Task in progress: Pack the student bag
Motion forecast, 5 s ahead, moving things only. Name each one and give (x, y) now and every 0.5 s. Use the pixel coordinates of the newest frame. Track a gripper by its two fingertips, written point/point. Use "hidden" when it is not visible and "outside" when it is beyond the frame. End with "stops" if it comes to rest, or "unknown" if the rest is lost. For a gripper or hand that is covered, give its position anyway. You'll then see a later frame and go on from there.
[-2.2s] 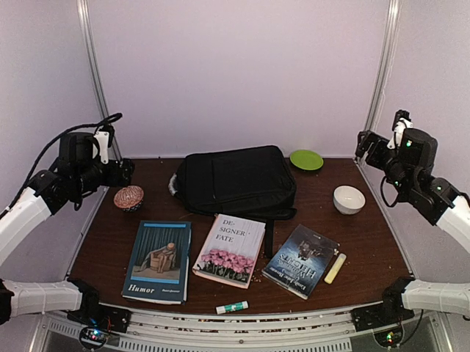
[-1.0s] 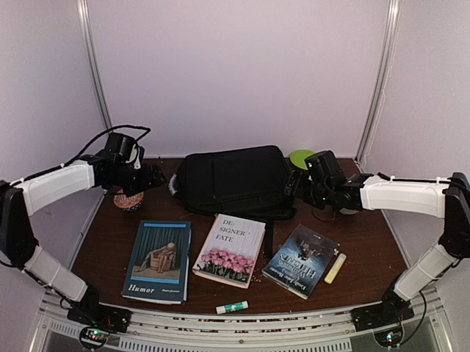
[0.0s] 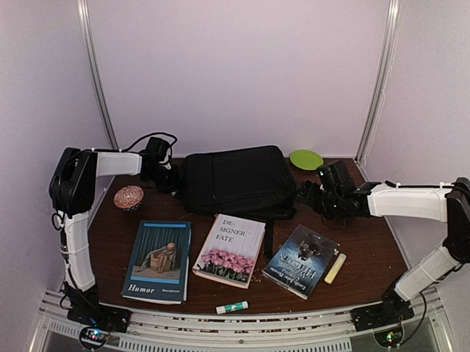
black backpack: (235, 182) (236, 180) (238, 180) (241, 186) (244, 198) (243, 198) (242, 198) (251, 199) (262, 199) (263, 204) (264, 206)
left gripper: (181, 179)/(177, 191) (183, 170)/(181, 177) (189, 165)/(188, 169) (199, 176)/(198, 180) (200, 206)/(198, 214) (194, 206)/(192, 216) (197, 213)/(196, 218) (203, 202)/(202, 207) (211, 189)/(209, 194) (214, 184)/(212, 192) (211, 193)/(208, 204)
right gripper: (303, 185)/(298, 199) (301, 181)/(296, 194) (301, 179)/(296, 191) (303, 184)/(297, 196) (303, 207)/(298, 221) (297, 203)/(294, 214) (291, 202)/(289, 209) (297, 206)/(295, 212) (304, 210)/(302, 216) (296, 214)/(291, 228) (309, 200)/(305, 216)

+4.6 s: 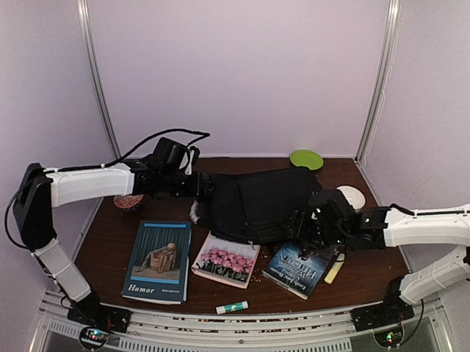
black backpack: (263, 205) (265, 206) (266, 206) (267, 207) (268, 211) stops
left gripper: (214, 183)/(212, 191) (209, 197)/(207, 208) (219, 205)/(217, 212) (220, 191)/(218, 198) (220, 184)/(218, 191) (215, 204)/(211, 214) (213, 230)/(209, 239) (211, 238)/(207, 247) (216, 238)/(209, 249) (224, 238)/(216, 248) (232, 239)/(225, 247)
right gripper: (293, 216)/(288, 232) (315, 194)/(311, 210) (322, 191)/(320, 202) (330, 194)/(328, 204) (333, 200)/(330, 213) (309, 211)/(306, 226) (270, 226)/(269, 240) (248, 241)/(251, 253) (244, 244)/(248, 254) (246, 243)/(249, 252) (248, 243)/(251, 251)

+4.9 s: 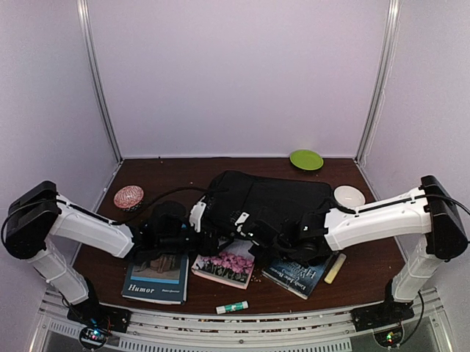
left gripper: (232, 239)/(225, 247) (235, 239)/(229, 246) (238, 238)/(234, 244) (241, 238)/(238, 243) (241, 238)/(238, 243) (237, 237)/(234, 242) (228, 235)/(226, 240) (219, 230)/(216, 235) (208, 223)/(206, 228) stops
right gripper: (248, 243)/(250, 251) (249, 243)/(251, 251) (250, 243)/(252, 250) (250, 243)/(253, 250) (251, 243)/(253, 250) (255, 245)/(257, 252) (264, 247)/(267, 255) (274, 250)/(276, 257) (276, 251)/(278, 258) (284, 249)/(286, 256) (301, 245)/(302, 252)

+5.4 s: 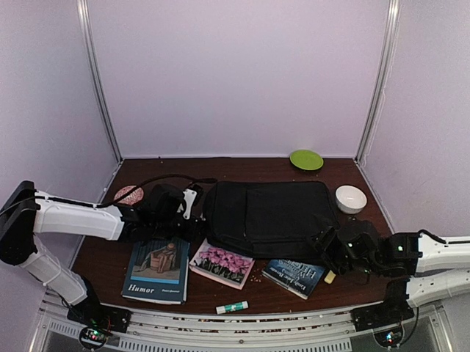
black backpack: (270, 220) (264, 206) (257, 193) (249, 186) (247, 189) (246, 190) (246, 190) (246, 190) (247, 191) (251, 193) (254, 194)
pink tulip book "Designer Fate": (230, 250) (230, 252) (230, 254) (231, 255) (231, 255) (231, 255) (231, 255) (231, 255) (231, 255) (232, 258) (236, 263)
left gripper: (208, 224)/(206, 229) (206, 223)/(205, 228) (205, 222)/(203, 227) (216, 219)/(214, 224) (232, 221)/(231, 226) (234, 222)/(232, 228) (234, 224)/(233, 229) (233, 225)/(231, 230) (229, 226)/(228, 230) (221, 224)/(220, 229) (210, 220)/(209, 224)
right gripper: (314, 241)/(314, 249) (305, 205)/(305, 212) (296, 168)/(295, 175) (284, 153)/(283, 160) (288, 159)/(284, 172) (280, 202)/(276, 216) (259, 210)/(260, 225) (253, 214)/(254, 223) (254, 213)/(256, 219) (269, 208)/(270, 213) (284, 208)/(284, 213)

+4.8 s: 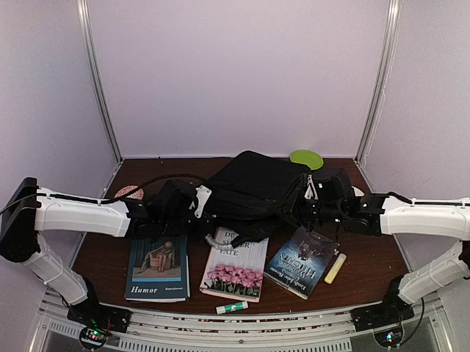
black backpack: (254, 194) (253, 194) (254, 195) (255, 197) (255, 199) (247, 187) (238, 175) (221, 179) (222, 187) stops
left gripper: (215, 222)/(214, 227) (200, 215)/(198, 219) (200, 215)/(199, 219) (201, 219)/(200, 223) (203, 222)/(201, 227) (204, 224)/(203, 228) (206, 226)/(204, 230) (221, 220)/(220, 225) (231, 221)/(230, 225) stops
right gripper: (281, 208)/(282, 213) (289, 209)/(289, 214) (294, 208)/(295, 214) (300, 201)/(300, 210) (304, 196)/(304, 207) (286, 172)/(286, 181) (268, 147)/(268, 153) (256, 152)/(257, 157) (276, 170)/(289, 180) (252, 192)/(259, 207) (244, 199)/(249, 212)

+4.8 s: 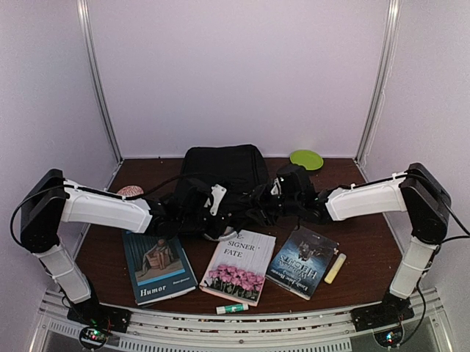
black backpack: (222, 187) (224, 187) (230, 188) (246, 188) (251, 188) (251, 189) (252, 189) (252, 189) (250, 190) (243, 188) (228, 183)
left gripper: (233, 221)/(231, 225) (234, 222)/(232, 226) (232, 222)/(231, 226) (218, 219)/(217, 223) (202, 215)/(201, 220) (201, 209)/(197, 217) (209, 206)/(201, 219) (230, 210)/(220, 223) (245, 205)/(238, 215) (241, 189)/(237, 195) (228, 166)/(224, 172)
right gripper: (244, 198)/(249, 213) (246, 201)/(249, 210) (255, 199)/(257, 204) (280, 188)/(281, 194) (287, 188)/(288, 193) (288, 188)/(289, 193) (289, 188)/(289, 193) (288, 186)/(289, 191) (287, 183)/(288, 188) (285, 180)/(289, 187) (285, 181)/(293, 189)

